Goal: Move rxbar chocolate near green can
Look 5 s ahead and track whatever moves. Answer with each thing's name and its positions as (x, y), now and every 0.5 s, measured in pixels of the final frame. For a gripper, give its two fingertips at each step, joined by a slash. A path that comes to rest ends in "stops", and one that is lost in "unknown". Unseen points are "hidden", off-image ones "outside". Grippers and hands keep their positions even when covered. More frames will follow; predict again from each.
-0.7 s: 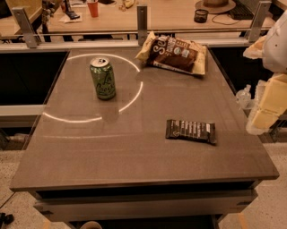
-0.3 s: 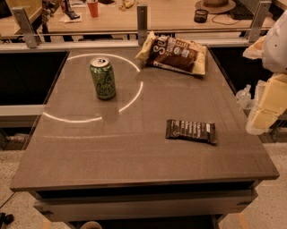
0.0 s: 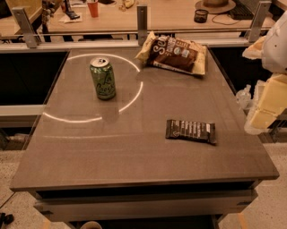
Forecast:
black RXBAR chocolate bar: (191, 131) (191, 131) (191, 131) (191, 131) (191, 131) (191, 131) (191, 131) (191, 131) (191, 131) (191, 129) (190, 123)
white robot gripper with yellow fingers: (248, 130)/(243, 54) (236, 142)/(230, 76) (226, 146)/(219, 86) (218, 148)/(212, 89) (209, 148)/(209, 90) (203, 152)/(205, 95) (197, 156)/(200, 100) (193, 151)/(196, 106) (189, 146)/(192, 112) (187, 139)/(188, 115) (186, 131)/(187, 110)

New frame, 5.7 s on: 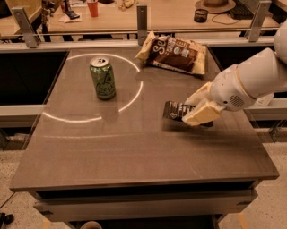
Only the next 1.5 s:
black RXBAR chocolate bar: (188, 114) (176, 101) (160, 93) (143, 88)
white robot gripper with yellow fingers: (184, 120)/(185, 103) (171, 106)/(174, 91) (155, 98)/(159, 83) (138, 93)/(142, 78)

